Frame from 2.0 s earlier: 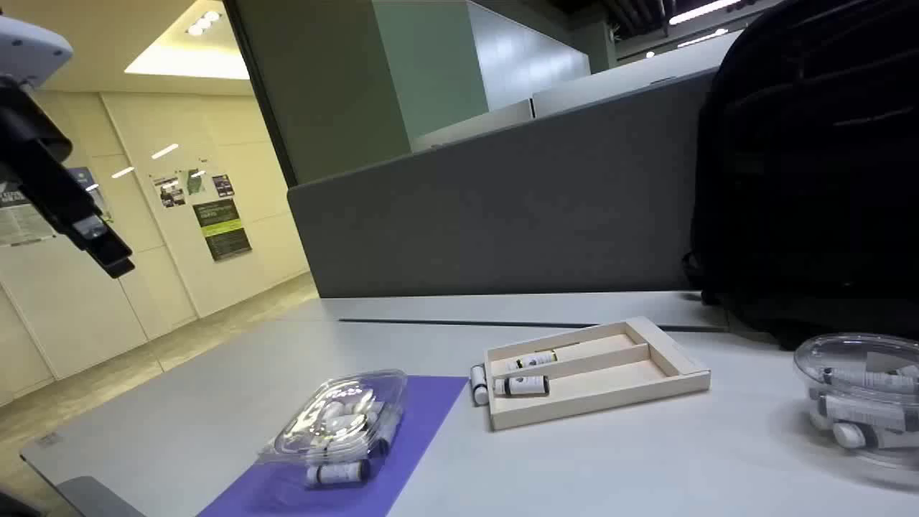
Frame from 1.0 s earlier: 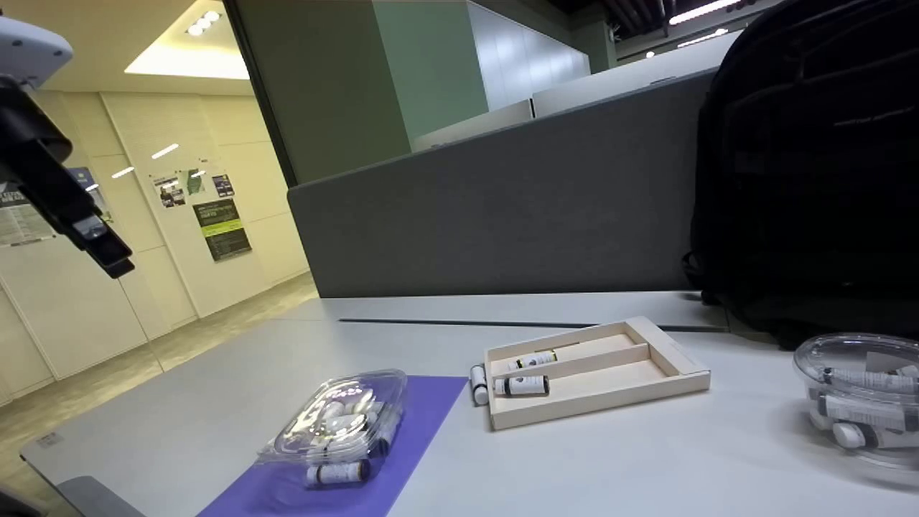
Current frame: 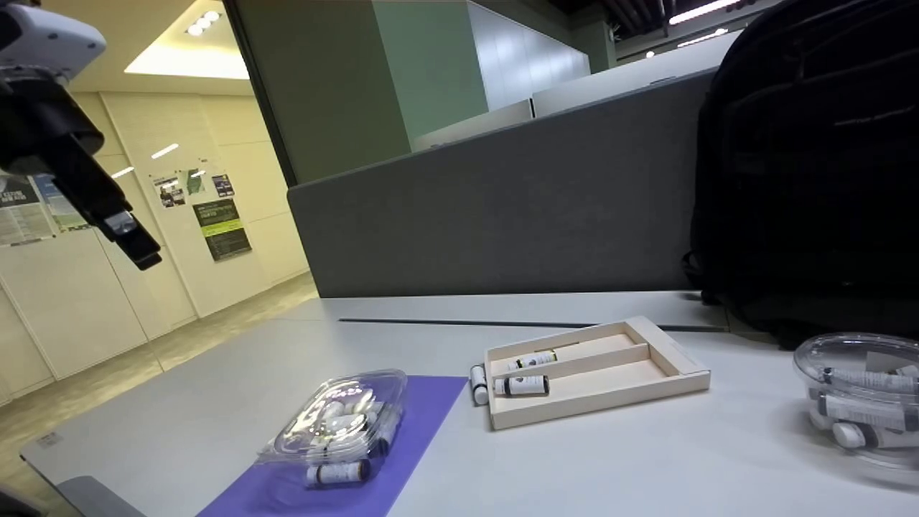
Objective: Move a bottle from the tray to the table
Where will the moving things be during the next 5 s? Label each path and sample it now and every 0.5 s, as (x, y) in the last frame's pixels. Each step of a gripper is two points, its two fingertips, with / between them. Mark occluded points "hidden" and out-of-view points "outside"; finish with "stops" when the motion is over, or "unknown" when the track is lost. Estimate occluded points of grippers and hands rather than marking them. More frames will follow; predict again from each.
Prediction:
gripper: (150, 252)/(151, 261) (166, 249)/(169, 257) (314, 206)/(311, 213) (411, 200)/(374, 218) (429, 192)/(389, 213) (482, 201)/(432, 220) (531, 219)/(479, 229) (553, 262)/(503, 268) (564, 286)/(514, 290) (565, 286)/(515, 290) (552, 317)/(504, 315)

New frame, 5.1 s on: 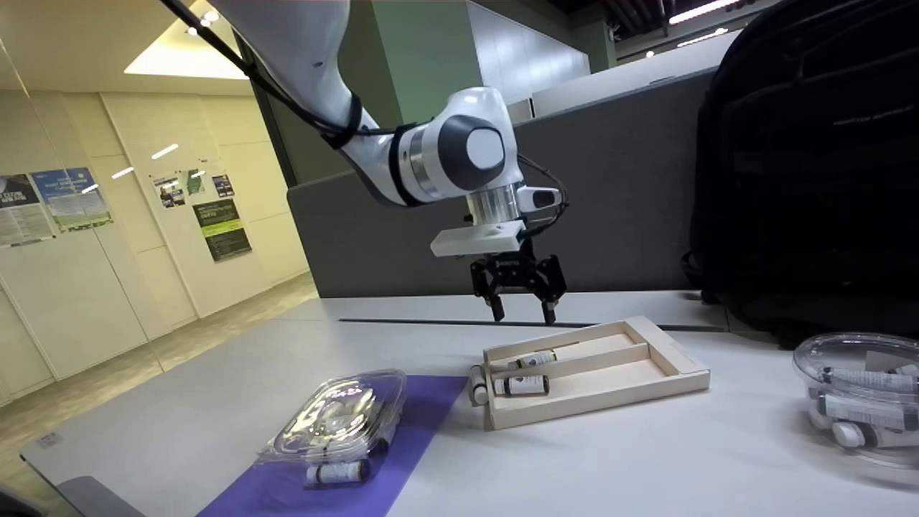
small white-capped bottle: (533, 360) (533, 360) (533, 360) (533, 360) (532, 361) (526, 360) (519, 349) (479, 331) (450, 352) (441, 394) (443, 396)
gripper: (550, 322)/(503, 319) (550, 346)/(503, 341) (549, 352)/(501, 348) (553, 354)/(505, 350) (553, 357)/(511, 353) (543, 367)/(525, 365) (534, 350)/(520, 349) (487, 328)/(472, 328) (461, 352)/(446, 353) (452, 383)/(434, 386) (468, 355)/(423, 363)

